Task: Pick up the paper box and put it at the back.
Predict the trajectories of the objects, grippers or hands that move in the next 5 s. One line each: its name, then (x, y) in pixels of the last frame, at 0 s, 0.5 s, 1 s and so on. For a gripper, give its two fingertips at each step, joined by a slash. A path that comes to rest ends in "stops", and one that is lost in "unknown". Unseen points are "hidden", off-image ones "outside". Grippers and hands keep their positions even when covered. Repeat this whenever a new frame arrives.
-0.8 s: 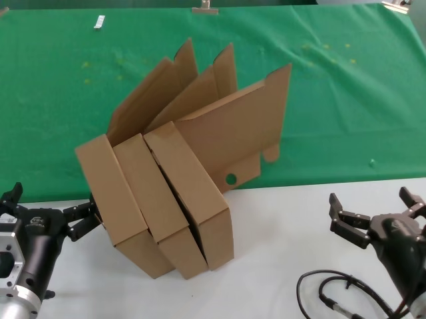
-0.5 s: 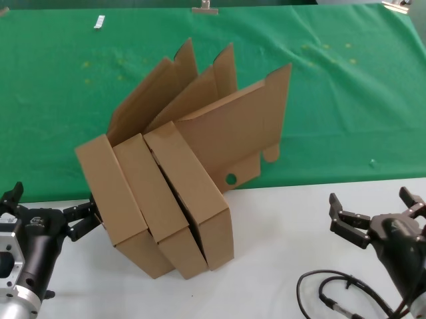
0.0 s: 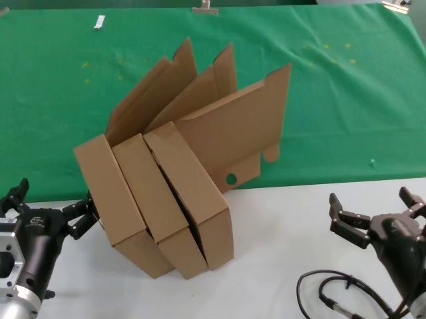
brown cardboard box: (212, 163) (212, 163) (212, 163) (212, 164) (213, 170) (211, 170) (211, 170) (211, 172) (211, 175) (256, 167) (301, 158)
robot's left gripper: (36, 196)/(100, 198) (50, 192)/(91, 193) (61, 190)/(82, 191) (69, 189)/(75, 189) (69, 189)/(74, 189) (69, 189)/(74, 189) (69, 189)/(74, 189) (69, 189)/(75, 189) (62, 190)/(81, 190) (48, 193)/(92, 194) (37, 196)/(99, 198)
robot's right gripper: (330, 201)/(400, 192) (332, 199)/(401, 190) (330, 187)/(400, 169) (287, 211)/(340, 173) (207, 270)/(238, 217) (202, 296)/(218, 236) (198, 295)/(209, 238) (194, 294)/(203, 246) (193, 289)/(197, 265) (205, 288)/(206, 279) (227, 288)/(228, 282)

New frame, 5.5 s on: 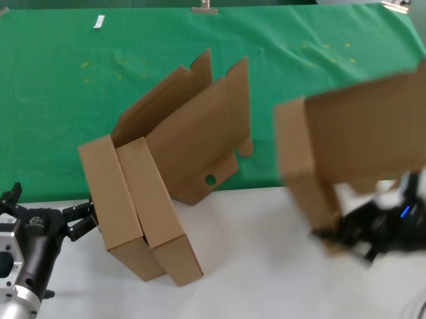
brown cardboard box: (346, 150) (397, 53) (387, 60) (393, 86) (391, 94) (390, 101) (389, 108) stops
robot's right gripper: (317, 240)/(318, 235) (388, 131)/(390, 126) (383, 133)/(385, 129) (393, 168)/(394, 164) (414, 186)/(416, 178) (412, 197)/(415, 179) (404, 181)/(412, 140) (397, 148)/(407, 91) (287, 93)/(320, 51) (283, 90)/(325, 58) (283, 120)/(331, 93)

